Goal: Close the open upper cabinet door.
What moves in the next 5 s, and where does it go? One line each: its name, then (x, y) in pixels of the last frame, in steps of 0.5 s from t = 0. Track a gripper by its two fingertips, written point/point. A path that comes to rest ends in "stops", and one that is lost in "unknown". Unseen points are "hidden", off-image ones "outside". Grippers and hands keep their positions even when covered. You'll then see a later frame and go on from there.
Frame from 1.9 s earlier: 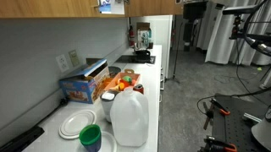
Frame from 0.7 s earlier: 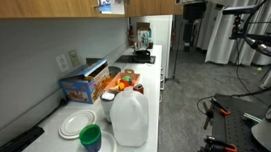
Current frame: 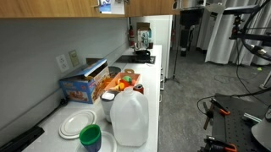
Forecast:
gripper: (187, 50)/(183, 55) (189, 44)/(184, 48) (190, 28)/(182, 30) (194, 16)/(185, 17) (201, 9)/(191, 10) (203, 6)/(193, 7) (202, 1)/(193, 4) (201, 2)/(192, 4) (197, 0)/(189, 4) (193, 1)/(186, 4) (188, 1)/(183, 3)

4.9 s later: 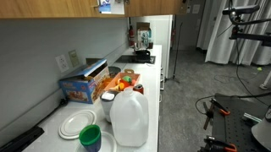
gripper: outside/(184, 3) (188, 1)/(184, 3) (188, 1)/(186, 2) outside/(188, 0) outside outside outside outside outside stops

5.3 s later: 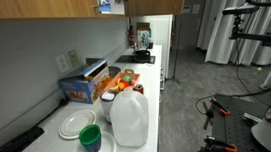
wooden cabinet door: (155, 8) (154, 8) (152, 8) (149, 8) (145, 8) (140, 8) (137, 8) (134, 8) (126, 8) (118, 8) (115, 8)
gripper: outside outside outside outside outside outside outside outside (132, 0)/outside (119, 1)/(128, 0) outside

